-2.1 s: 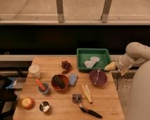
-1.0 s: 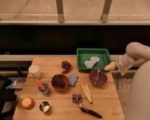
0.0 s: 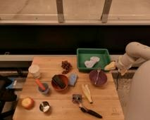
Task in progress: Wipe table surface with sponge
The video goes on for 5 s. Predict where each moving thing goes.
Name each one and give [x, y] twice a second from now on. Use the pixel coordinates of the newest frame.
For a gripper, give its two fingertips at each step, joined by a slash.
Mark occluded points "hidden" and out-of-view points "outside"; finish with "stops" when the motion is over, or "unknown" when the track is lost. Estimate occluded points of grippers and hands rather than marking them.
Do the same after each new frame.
robot's right gripper: [107, 69]/[123, 74] [97, 69]/[112, 72] [81, 65]/[96, 66] [79, 65]/[94, 65] [72, 67]/[86, 67] [62, 71]/[76, 71] [64, 72]/[77, 72] [65, 71]/[79, 72] [69, 71]/[82, 71] [70, 73]/[84, 74] [68, 77]/[82, 77]

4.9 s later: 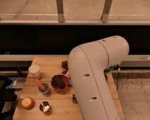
blue sponge: [73, 80] hidden hidden hidden hidden [76, 76] [71, 75] [71, 79] [75, 80] [77, 78] [76, 80]
red bowl: [60, 83] [57, 85] stops
black rectangular block: [59, 82] [57, 84] stops
robot's right gripper: [68, 76]/[82, 77] [66, 80]/[80, 79] [69, 81]/[80, 80] [74, 80]/[77, 80] [79, 79]/[80, 79] [76, 76]/[77, 76] [72, 74]/[72, 74] [70, 80]/[71, 79] [76, 80]/[77, 80] [79, 77]/[80, 77] [77, 77]/[78, 77]

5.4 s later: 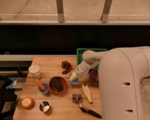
blue sponge: [75, 81] [83, 84] [81, 81] [82, 81] [83, 82] [83, 81] [76, 79] [77, 80] [83, 80] [75, 77] [74, 79]
robot's right gripper: [75, 80]/[76, 80] [84, 82]/[84, 82] [82, 79]/[83, 79] [75, 78]/[76, 79] [81, 81]/[82, 81] [85, 80]/[85, 80] [76, 78]/[77, 78] [77, 78]/[78, 78] [84, 78]/[84, 79] [76, 76]/[77, 76] [73, 78]/[74, 78]

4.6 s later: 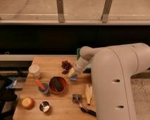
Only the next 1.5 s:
blue sponge: [74, 77] [74, 80] [83, 83] [79, 79]
robot's right gripper: [75, 76]/[75, 76] [75, 79]/[75, 79] [83, 82]/[84, 82] [80, 79]/[81, 79]

